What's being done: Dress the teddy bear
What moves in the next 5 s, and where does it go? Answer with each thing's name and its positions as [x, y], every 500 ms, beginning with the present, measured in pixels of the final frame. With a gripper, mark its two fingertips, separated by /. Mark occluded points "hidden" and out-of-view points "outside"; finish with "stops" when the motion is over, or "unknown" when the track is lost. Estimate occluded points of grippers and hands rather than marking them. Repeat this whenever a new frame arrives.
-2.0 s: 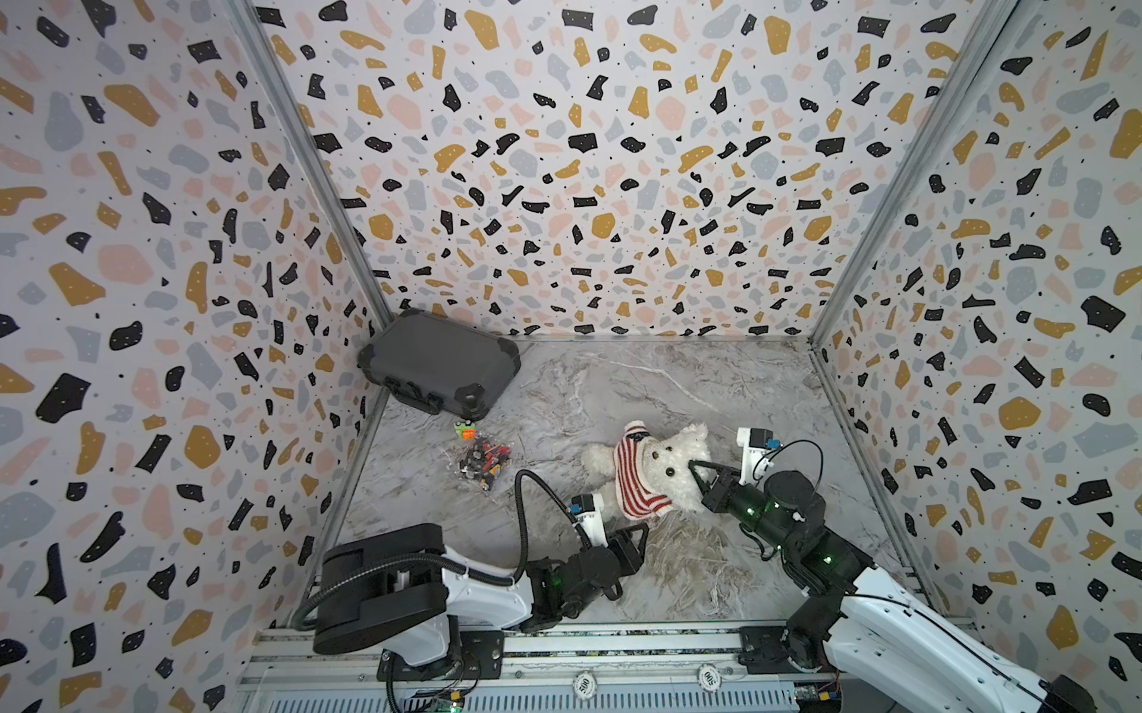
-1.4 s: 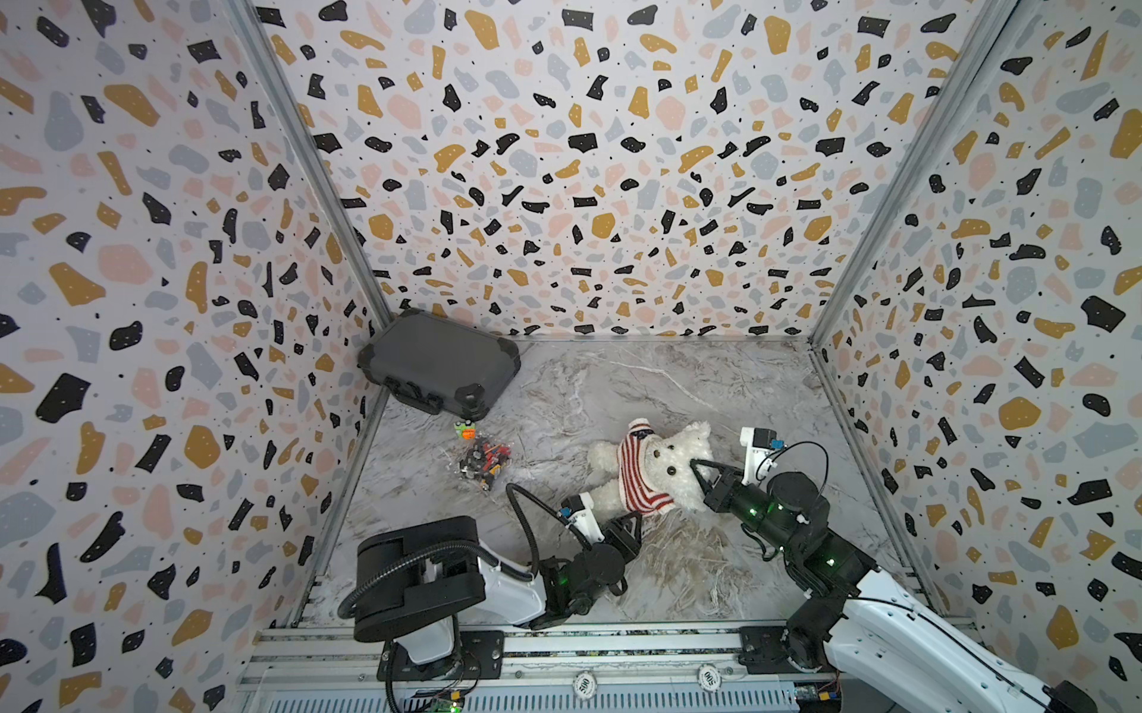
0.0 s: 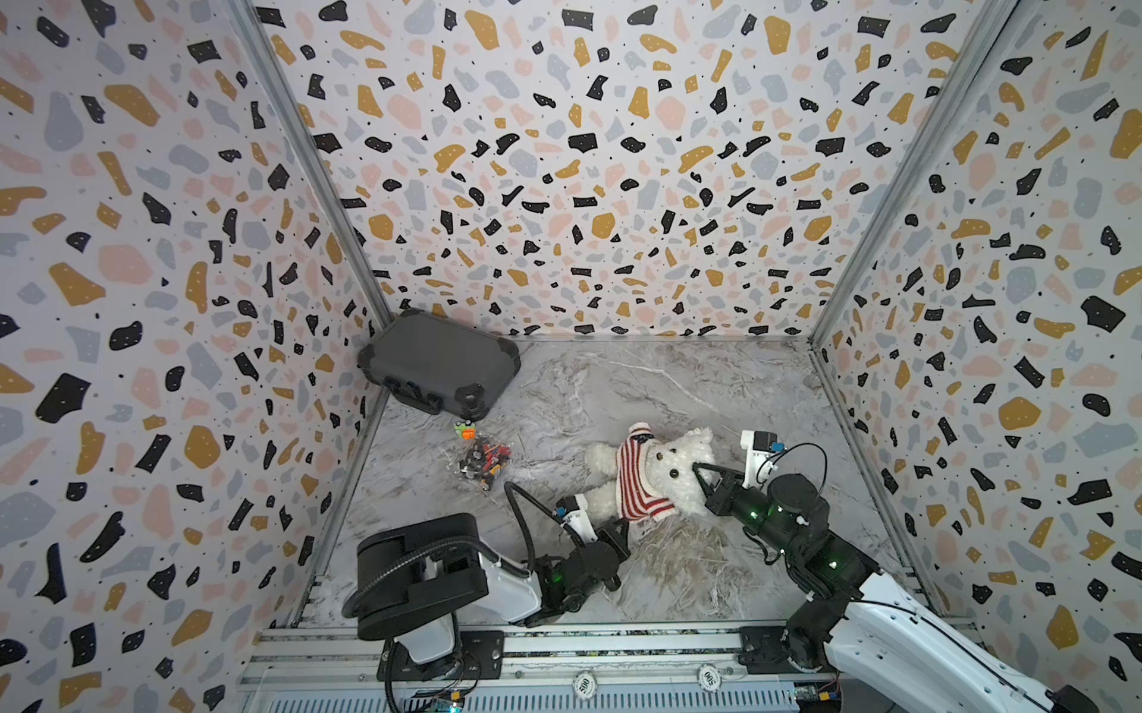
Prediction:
white teddy bear: [651, 474] [649, 477] [647, 481] [646, 483] [644, 482] [641, 474] [640, 461] [657, 428] [641, 438] [618, 471] [616, 481]
red and white striped sweater: [639, 481] [633, 484] [627, 488] [622, 490] [621, 489] [621, 482] [624, 468] [646, 428] [635, 431] [620, 465] [617, 475]
robot's left gripper: [626, 522]/[626, 522] [609, 530]/[609, 530] [597, 530]/[597, 530] [590, 533]/[590, 533] [586, 530]/[587, 530] [597, 521]/[597, 521] [596, 524]/[608, 523] [590, 507]/[610, 507] [576, 502]/[594, 500] [558, 511]/[578, 508] [556, 517]/[580, 513]
robot's right gripper: [696, 463]/[697, 463] [701, 466]/[702, 466] [702, 467]/[704, 467] [705, 467]/[707, 467] [706, 464]/[707, 464] [693, 454]/[695, 454] [673, 454]/[674, 453] [685, 428]/[687, 426] [639, 458]/[641, 456] [609, 512]/[611, 509] [593, 540]/[609, 520]

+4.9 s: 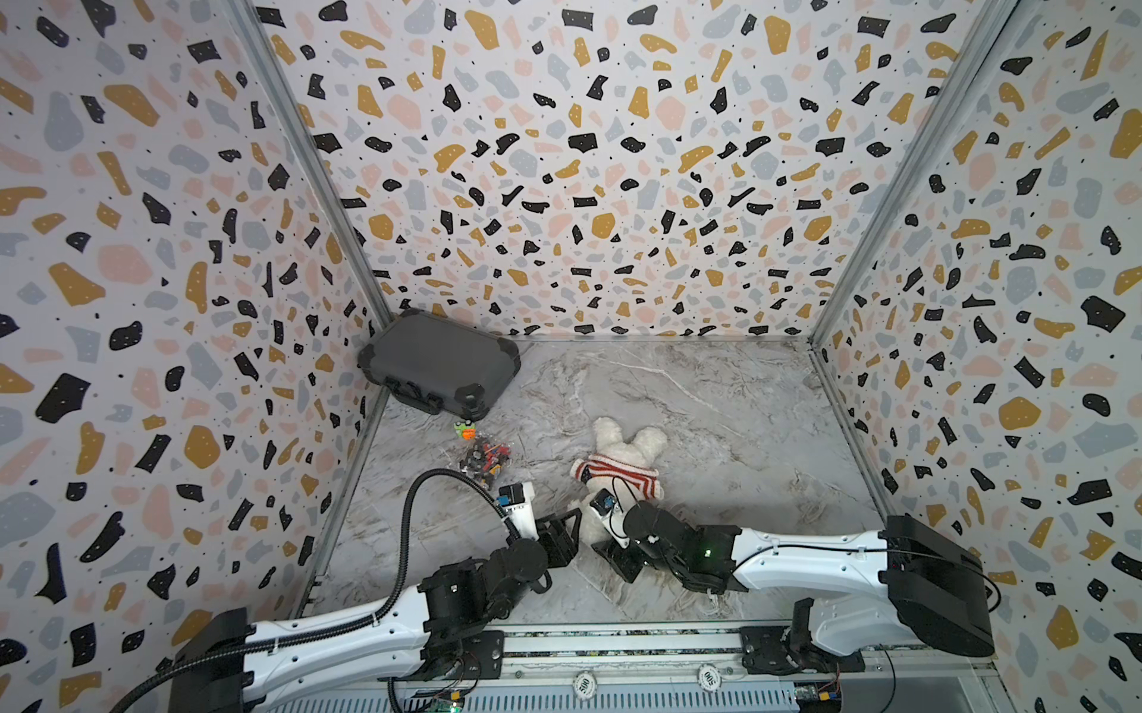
white teddy bear: [616, 479] [616, 487] [616, 487] [614, 486] [612, 485] [608, 488] [602, 494] stops
robot's left gripper: [557, 516]/[579, 512] [564, 519]/[598, 515] [581, 532]/[609, 529] [588, 529]/[604, 526] [587, 525]/[603, 523] [582, 521]/[585, 520] [557, 525]/[559, 525] stops
robot's right gripper: [594, 545]/[607, 528] [623, 482]/[647, 464] [631, 471]/[652, 458] [625, 459]/[637, 451] [625, 463]/[630, 459] [633, 458]/[633, 458] [651, 461]/[652, 461] stops

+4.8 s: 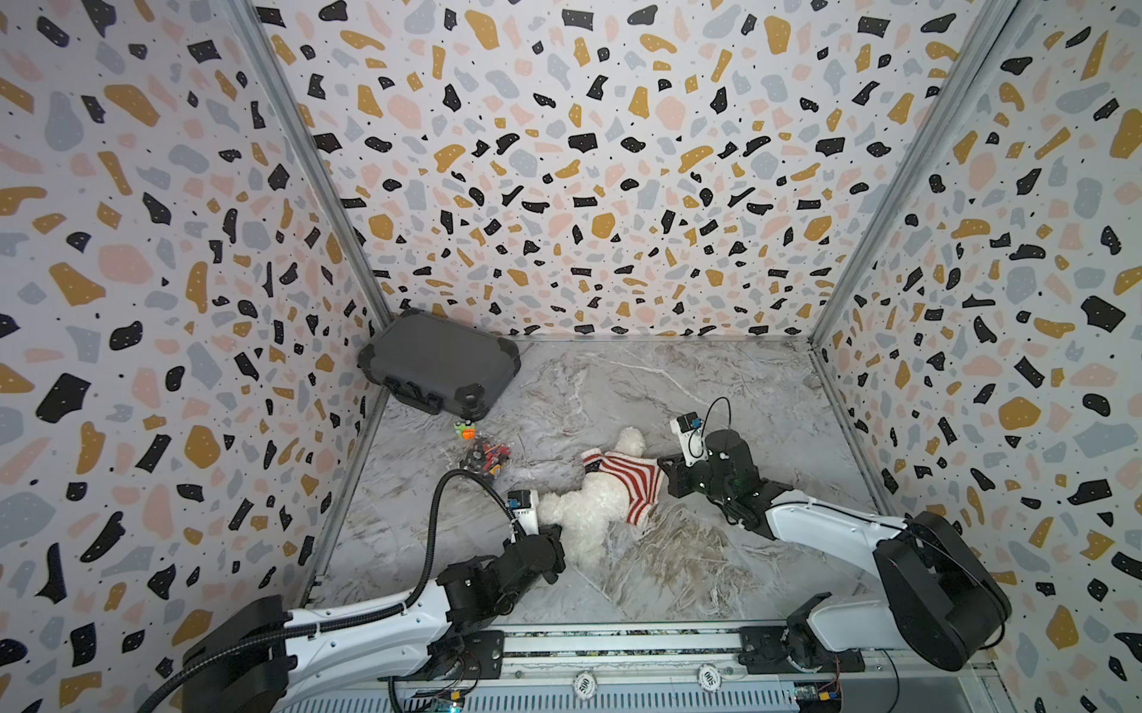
white teddy bear: [600, 497] [603, 496] [601, 488] [607, 482] [607, 478] [608, 476] [609, 472] [610, 466] [612, 463] stops
red and white striped sweater: [626, 481] [625, 479] [616, 462] [617, 459] [616, 455] [616, 453] [616, 451] [616, 449] [613, 449] [607, 453] [601, 457]
robot's left gripper: [557, 527]/[558, 527] [567, 524]/[569, 524] [578, 512]/[579, 512] [585, 504]/[586, 504] [588, 497]/[590, 497] [590, 496]/[591, 495] [596, 494]/[597, 494] [603, 493]/[604, 493] [604, 488]/[605, 488] [590, 481]/[611, 479] [573, 464]/[594, 464]
robot's right gripper: [660, 460]/[661, 460] [659, 455]/[674, 448] [638, 482]/[658, 461] [628, 500]/[651, 467] [629, 515]/[649, 480] [614, 539]/[631, 498] [602, 525]/[621, 491] [604, 515]/[624, 485] [612, 498]/[614, 495] [633, 481]/[635, 478] [652, 464]/[653, 461]

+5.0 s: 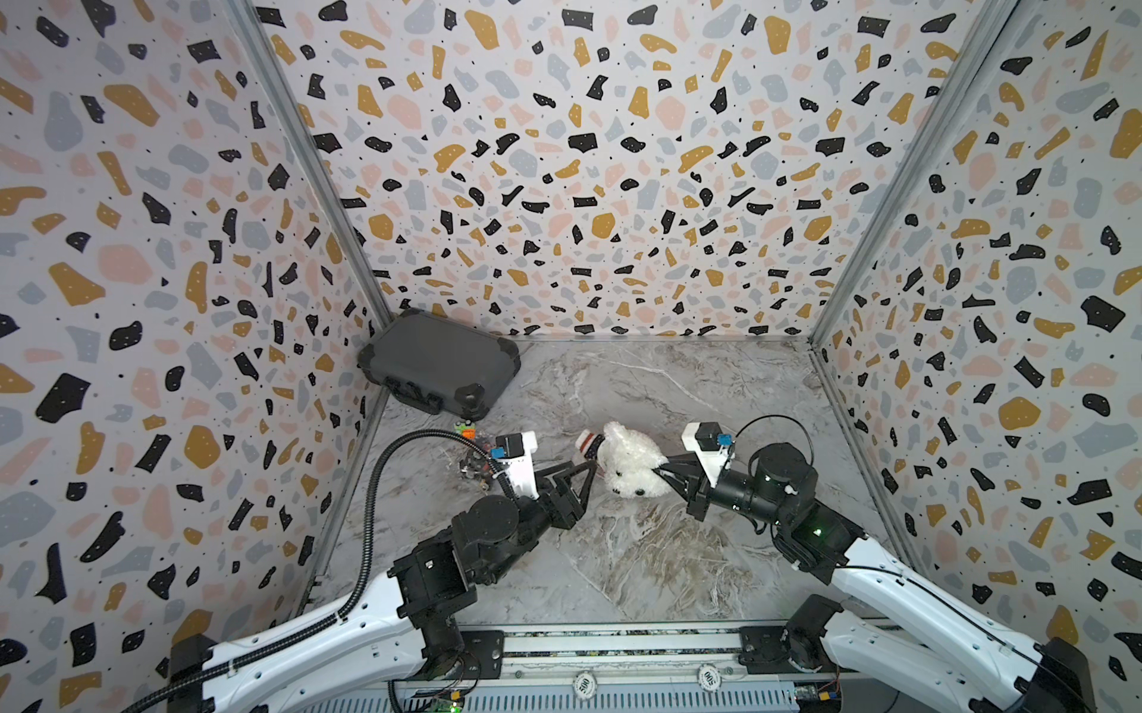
white teddy bear: [621, 462] [624, 465] [625, 469] [625, 473] [624, 475] [622, 473] [618, 472] [612, 477] stops
red and white striped sweater: [601, 456] [596, 469] [593, 475] [592, 477] [590, 478] [592, 482] [594, 483] [588, 480] stops
robot's left gripper: [574, 464]/[595, 464] [550, 481]/[572, 478] [548, 476]/[568, 470] [573, 477]/[590, 474] [582, 474]/[583, 474] [581, 481]/[582, 481] stops
robot's right gripper: [651, 464]/[652, 462] [664, 457]/[665, 455] [664, 470]/[664, 467] [662, 475]/[662, 472] [661, 474]/[661, 471] [655, 475]/[660, 458] [644, 460]/[659, 439] [637, 477]/[662, 443] [615, 481]/[641, 440] [610, 486]/[635, 452] [622, 478]/[626, 471]

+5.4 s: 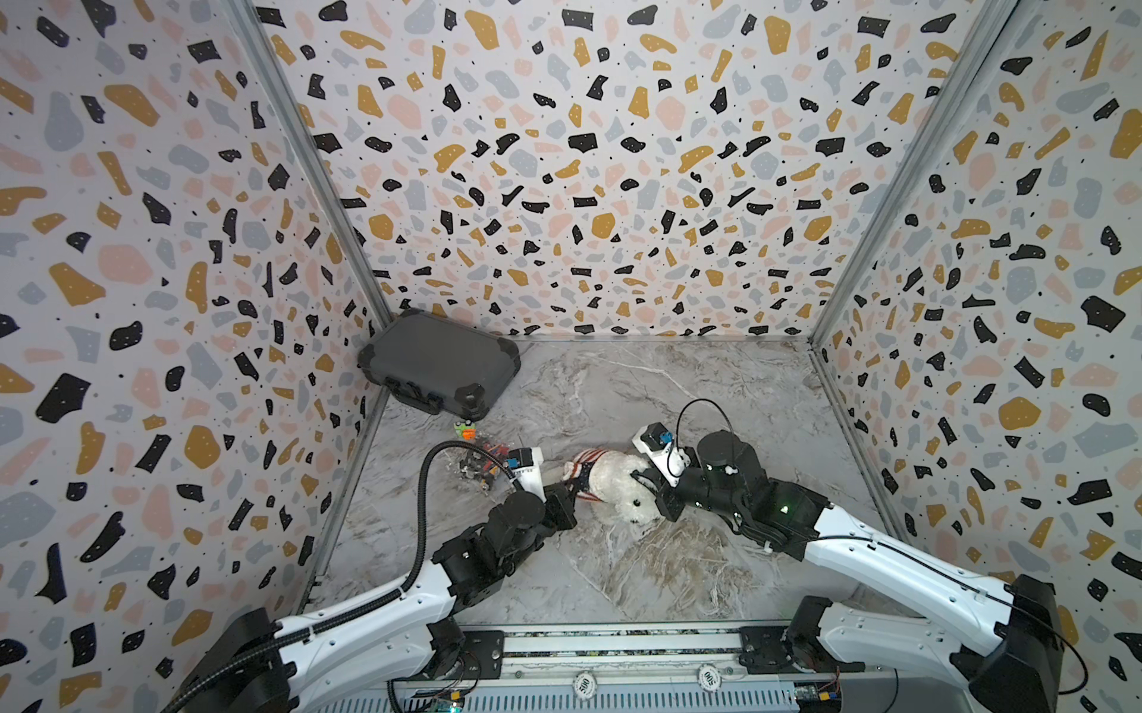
red and white striped sweater: [585, 472] [590, 468] [590, 462] [581, 472] [572, 491] [571, 492] [570, 489] [573, 484] [580, 478] stops
robot's left gripper: [576, 482]/[577, 482] [565, 487]/[585, 485] [558, 490]/[590, 489] [532, 475]/[562, 475] [548, 488]/[554, 489] [564, 506]/[566, 507] [564, 504]/[578, 510] [568, 504]/[576, 507] [570, 500]/[581, 504] [584, 500]/[584, 500] [603, 496]/[603, 496]
robot's right gripper: [631, 471]/[633, 469] [635, 467]/[637, 464] [650, 467]/[652, 464] [649, 482]/[650, 478] [643, 491]/[644, 487] [642, 490]/[642, 487] [641, 491]/[642, 488] [639, 497]/[639, 493] [637, 501]/[637, 497] [635, 484]/[636, 481] [650, 447]/[655, 439]

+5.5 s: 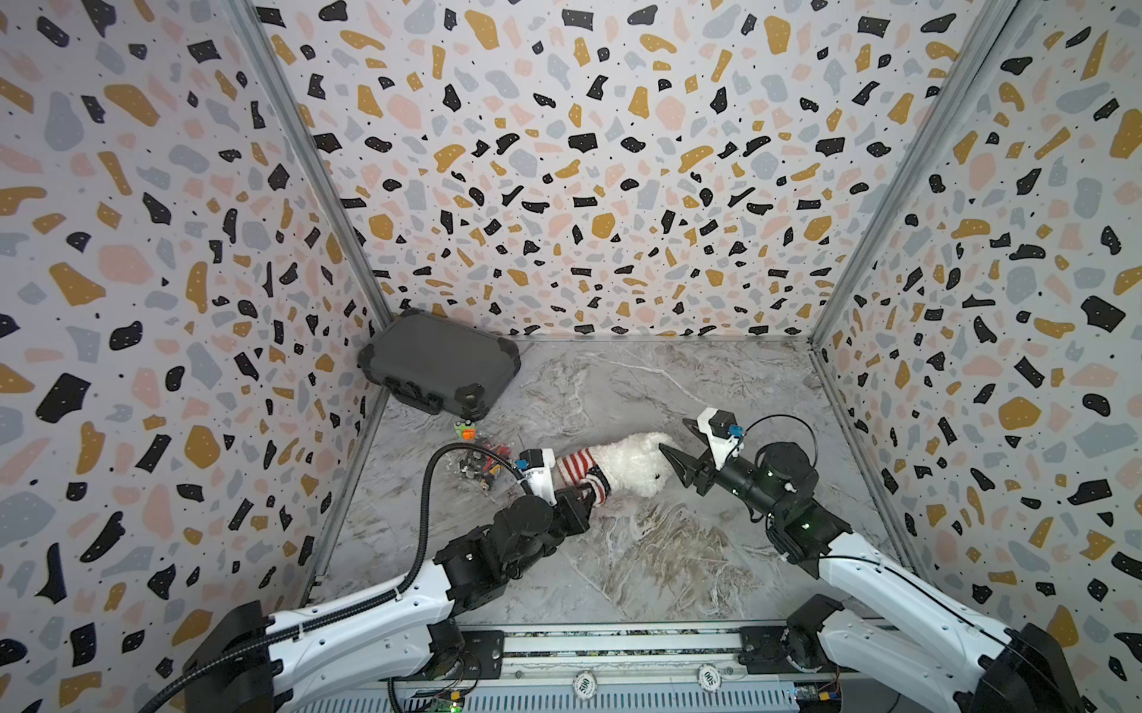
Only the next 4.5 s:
white teddy bear: [614, 469] [631, 466] [631, 475] [619, 486] [580, 494] [586, 495] [588, 497] [587, 496] [582, 491] [578, 485]
red and white striped sweater: [583, 474] [607, 477] [610, 488] [600, 501] [567, 513] [573, 513] [573, 515] [569, 513] [573, 505] [585, 496]
robot's left gripper: [596, 486]/[596, 486] [613, 477]/[614, 477] [658, 454]/[658, 454] [605, 491]/[605, 491] [559, 504]/[559, 503] [570, 509]/[570, 509] [577, 509]/[577, 509] [569, 508]/[569, 508] [563, 507]/[563, 507] [571, 516]/[571, 516]
robot's right gripper: [660, 445]/[682, 422] [652, 491]/[670, 461] [655, 506]/[674, 477] [638, 524]/[654, 498] [613, 524]/[628, 497] [620, 522]/[635, 495] [598, 564]/[610, 533] [575, 577]/[586, 549] [582, 552]/[583, 551] [648, 491]/[649, 490]

